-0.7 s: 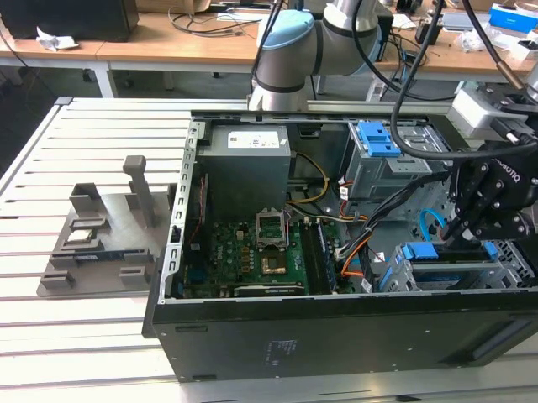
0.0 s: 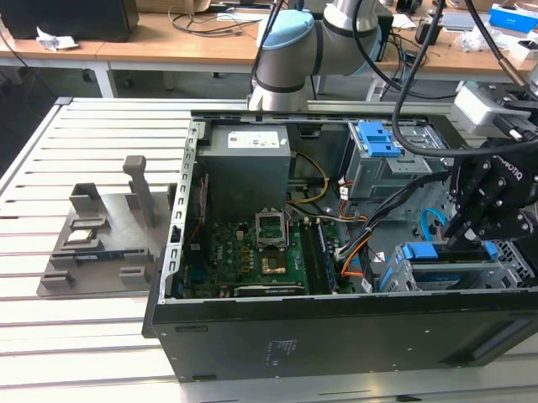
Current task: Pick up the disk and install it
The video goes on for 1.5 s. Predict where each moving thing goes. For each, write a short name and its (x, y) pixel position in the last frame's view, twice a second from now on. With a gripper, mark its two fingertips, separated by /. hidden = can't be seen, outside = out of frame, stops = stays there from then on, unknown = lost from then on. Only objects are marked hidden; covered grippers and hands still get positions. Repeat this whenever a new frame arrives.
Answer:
gripper: (457, 234)/(463, 243) (469, 212)/(476, 221) (485, 188)/(485, 189) (488, 185)/(488, 185)

